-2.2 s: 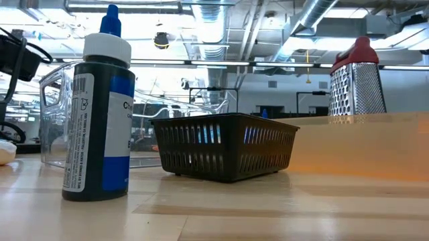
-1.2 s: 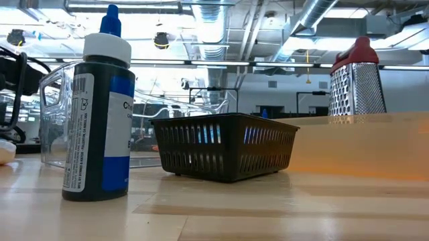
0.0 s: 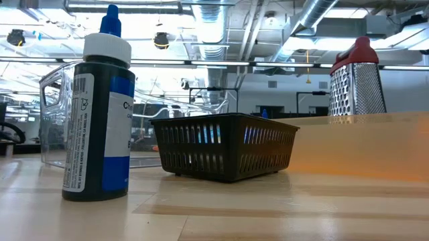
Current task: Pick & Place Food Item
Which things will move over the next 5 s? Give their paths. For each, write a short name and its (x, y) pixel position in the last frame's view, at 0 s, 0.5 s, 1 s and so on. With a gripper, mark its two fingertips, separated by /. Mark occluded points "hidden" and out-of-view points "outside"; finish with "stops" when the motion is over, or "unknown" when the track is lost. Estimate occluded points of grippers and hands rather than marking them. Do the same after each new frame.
white frosted donut: hidden hidden (239, 48) (220, 84) (219, 91) (219, 91) (214, 78) (217, 77) (218, 76) (221, 79) (231, 88)
robot's left gripper: outside outside (247, 47)/(242, 49) (236, 76)/(223, 87) (237, 77)/(224, 88) (237, 78)/(224, 89) (233, 65)/(220, 74) (233, 69)/(220, 76) (235, 71)/(222, 77) (236, 72)/(221, 77) (235, 75)/(215, 82)

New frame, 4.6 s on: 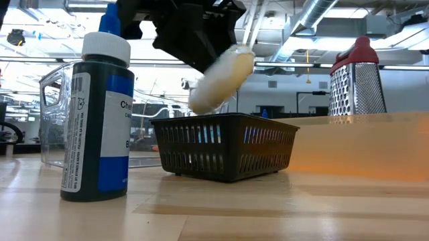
white frosted donut: (222, 80) (234, 91) (230, 97) (216, 101) (222, 104) (232, 106) (235, 106) (235, 106) (235, 106) (235, 106) (230, 105)
robot's left gripper: (238, 71)/(221, 77) (230, 79)/(209, 85) (235, 82)/(220, 84) (207, 96)/(206, 97) (216, 93)/(203, 94) (210, 82)/(192, 82) (192, 25)/(181, 11) outside outside outside outside
robot's right gripper: outside outside outside outside outside outside outside outside (239, 27)/(264, 45) (237, 67)/(274, 86) (235, 79)/(259, 93)

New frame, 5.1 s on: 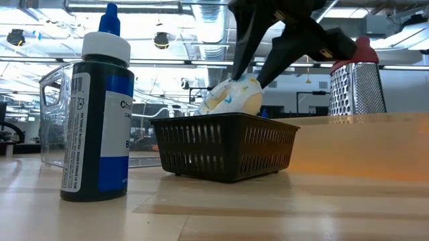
white frosted donut: (229, 104) (200, 94) (220, 116) (222, 115) stops
blue food coloring bottle: (99, 112) (99, 112) (99, 112) (99, 112) (99, 112) (99, 112) (99, 112) (103, 113) (119, 114) (75, 149) (50, 170)
robot's left gripper: outside outside outside outside outside outside (128, 8)/outside (121, 42)/(72, 3) (142, 55)/(105, 25) (123, 51)/(117, 46) (74, 50)/(66, 43)
robot's right gripper: (237, 80)/(255, 91) (214, 66)/(223, 73) (233, 99)/(246, 107) (231, 74)/(264, 97) outside/(284, 26) outside outside outside outside outside outside

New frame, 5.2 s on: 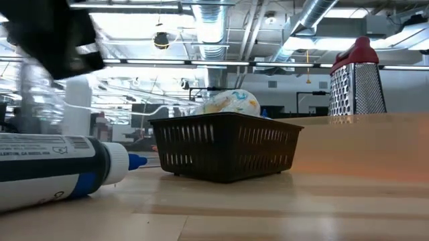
blue food coloring bottle: (50, 170) (51, 170) (51, 171) (52, 171) (53, 171) (53, 171) (53, 171) (69, 172) (87, 132) (98, 65) (109, 27)
clear plastic bin: (102, 120) (95, 120) (87, 120) stops
robot's left gripper: (44, 66)/(13, 28) outside (71, 74)/(15, 22) outside outside outside outside outside outside outside outside
robot's right gripper: outside outside outside outside outside outside outside (25, 152)/(32, 126) (41, 195)/(50, 166) outside (106, 53)/(111, 56)

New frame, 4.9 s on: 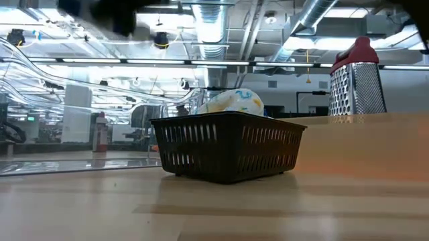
blue food coloring bottle: (107, 11) (116, 93) (123, 148) stops
robot's left gripper: outside outside outside outside outside outside (131, 39)/(139, 32) (113, 96)/(127, 95) (98, 107)/(116, 107) (97, 115)/(117, 115) (99, 115)/(116, 115)
robot's right gripper: (97, 9)/(104, 15) (117, 78)/(123, 83) (114, 50)/(125, 65) outside outside outside outside outside outside outside outside

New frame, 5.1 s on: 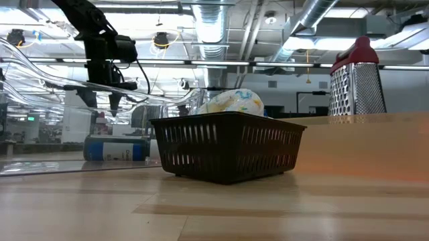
red food coloring bottle: (101, 133) (101, 133) (103, 133) (111, 122) (100, 60) (120, 91) (134, 107) (133, 115) (127, 121) (123, 122) (123, 122)
robot's left gripper: (99, 115)/(115, 115) (102, 116)/(112, 115) (106, 115)/(108, 115) (112, 108)/(114, 108) (96, 34)/(97, 31) (122, 66)/(122, 64) (130, 75)/(131, 74) (134, 75)/(134, 71) (157, 75)/(160, 71) (158, 125)/(163, 123) (164, 138)/(169, 137)

